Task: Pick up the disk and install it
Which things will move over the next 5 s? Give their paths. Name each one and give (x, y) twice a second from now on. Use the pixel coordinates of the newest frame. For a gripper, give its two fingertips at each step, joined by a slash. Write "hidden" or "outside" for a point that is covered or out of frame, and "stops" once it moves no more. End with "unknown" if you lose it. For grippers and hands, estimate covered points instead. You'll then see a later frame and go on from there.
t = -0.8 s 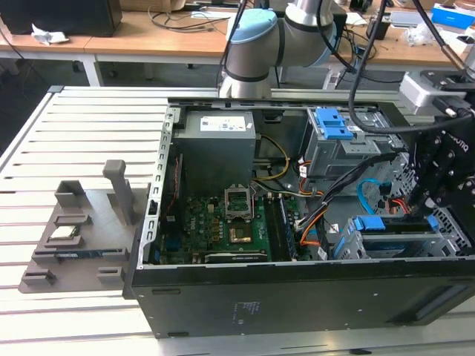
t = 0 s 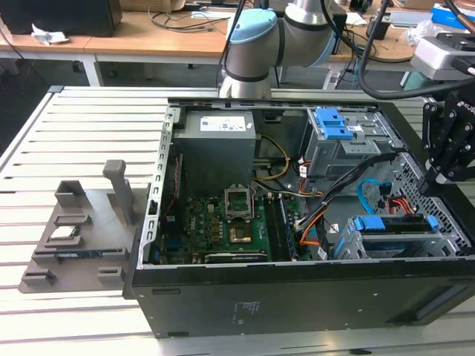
black robot gripper: (421, 191)/(425, 194) (419, 187)/(428, 196) (417, 184)/(430, 197) (410, 181)/(424, 197) (395, 178)/(407, 194) (382, 178)/(393, 194) (374, 181)/(384, 197) (377, 187)/(383, 196) (379, 193)/(383, 198) (381, 198)/(385, 203) (382, 203)/(387, 208)

